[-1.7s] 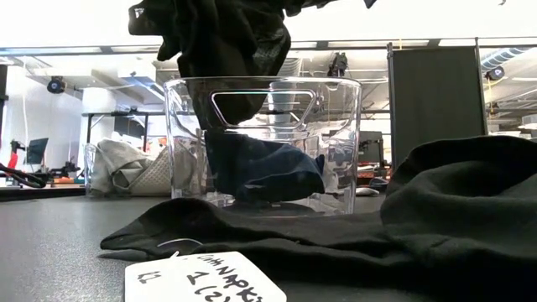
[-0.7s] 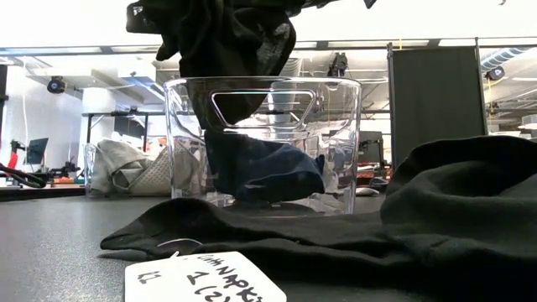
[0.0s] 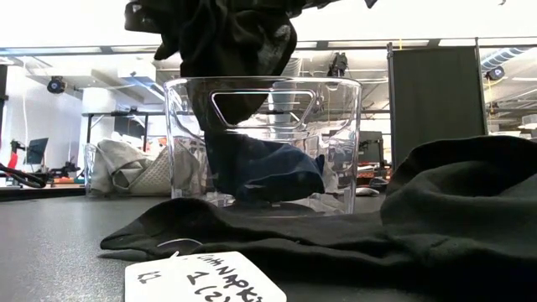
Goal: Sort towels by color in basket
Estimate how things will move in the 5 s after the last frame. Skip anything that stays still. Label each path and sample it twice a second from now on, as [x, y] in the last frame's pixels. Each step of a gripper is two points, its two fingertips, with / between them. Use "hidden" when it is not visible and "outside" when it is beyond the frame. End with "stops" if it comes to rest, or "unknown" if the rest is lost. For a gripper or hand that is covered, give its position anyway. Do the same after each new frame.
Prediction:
black towel: [226, 52] [226, 59] [232, 67] [236, 71] [244, 75] [256, 82] [284, 49] [310, 25] [310, 25] [310, 25] [298, 23]
left gripper: outside [216, 7]/[213, 2] [218, 11]/[216, 4] [220, 13]/[218, 5] [219, 15]/[217, 6] [216, 17]/[215, 8] [211, 20]/[210, 12] outside outside outside outside
right gripper: [236, 13]/[236, 7] [238, 20]/[238, 13] [243, 26]/[241, 19] [248, 30]/[246, 22] [263, 45]/[260, 38] [285, 69]/[280, 64] outside outside outside outside outside

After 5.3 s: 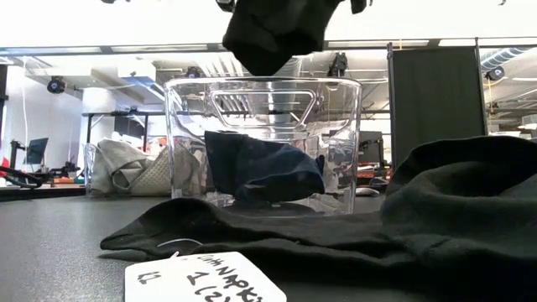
black towel: [279, 21] [248, 12] [235, 35] [232, 77] [252, 105] [245, 116] [253, 124] [250, 141] [251, 145] [252, 148] [253, 151]
left gripper: outside outside [228, 5]/[233, 3] [232, 44]/[239, 42] [262, 70]/[270, 68] [250, 73]/[258, 70] [258, 77]/[268, 75] [245, 128]/[253, 125] [235, 116]/[245, 114] [226, 104]/[237, 102] [215, 94]/[227, 93]
right gripper: [304, 8]/[302, 2] [321, 25]/[316, 14] [334, 37]/[330, 24] [334, 38]/[330, 27] [336, 47]/[334, 39] stops

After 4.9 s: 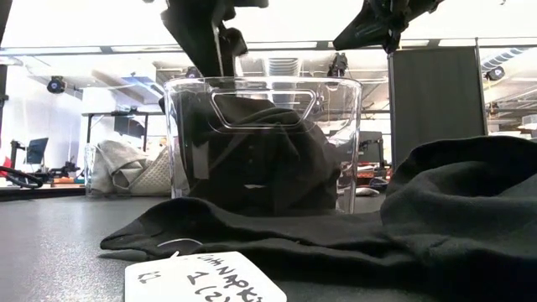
black towel: [253, 151] [253, 151] [253, 151] [255, 153] [257, 158] [259, 163] stops
left gripper: [218, 94]/[230, 93] [205, 94]/[215, 94] [191, 95]/[201, 94] [180, 101]/[189, 100] [196, 108]/[206, 106] [210, 124]/[219, 123] [222, 141]/[231, 139] [227, 137]/[235, 135] [228, 91]/[234, 88] [226, 35]/[231, 30] [216, 20]/[218, 14]
right gripper: [336, 49]/[333, 43] [336, 53]/[334, 46] [336, 56]/[334, 49] [336, 55]/[333, 49] [335, 55]/[332, 48] [335, 54]/[332, 47] [335, 54]/[332, 48] [334, 53]/[332, 46] [333, 51]/[331, 45] [334, 58]/[332, 52] [360, 74]/[354, 64]

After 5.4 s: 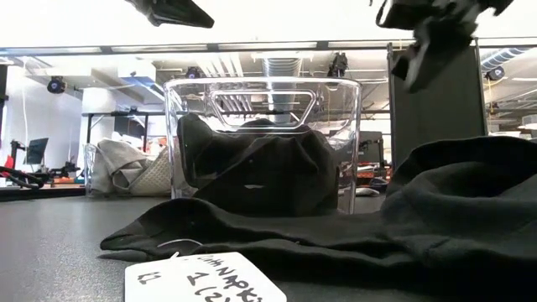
black towel with white tag: [382, 225] [382, 225] [381, 226] [399, 195] [430, 113] [402, 36] [412, 17] [422, 18] [416, 25] [397, 51] [377, 77]
left gripper: [211, 28]/[214, 22] [211, 27]/[215, 21] [211, 27]/[215, 21] [214, 21]/[216, 15] [218, 9]/[220, 3] outside outside outside outside outside outside
right gripper: [411, 92]/[396, 74] [532, 134]/[472, 87] [535, 146]/[498, 126] [535, 153]/[514, 149] outside outside outside outside outside outside outside

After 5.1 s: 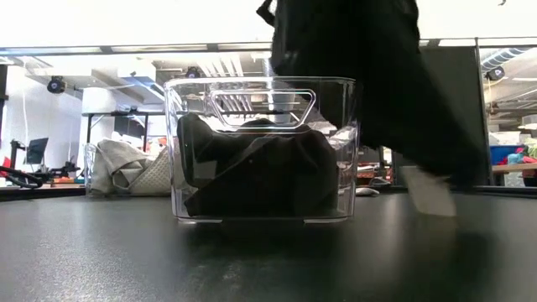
black towel with white tag: [373, 82] [356, 73] [339, 64] [323, 56] [309, 48] [296, 41] [294, 36] [307, 38] [311, 40] [309, 30] [306, 17]

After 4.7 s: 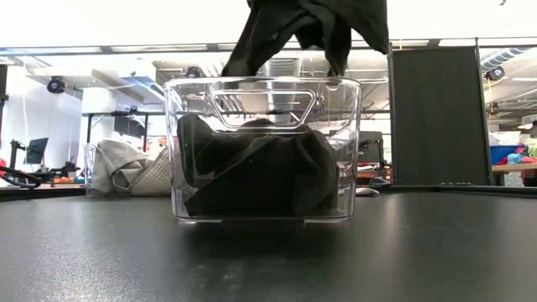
black towel with white tag: [309, 23] [304, 13] [289, 8] [276, 9] [274, 13] [269, 15] [279, 22] [292, 30] [305, 39] stops
left gripper: outside outside outside outside outside outside [279, 7]/[279, 1] outside outside [306, 18]/[308, 10] [312, 24]/[314, 16]
right gripper: outside outside outside [340, 8]/[339, 1] [323, 3]/[322, 0] outside outside outside [312, 8]/[309, 2] stops

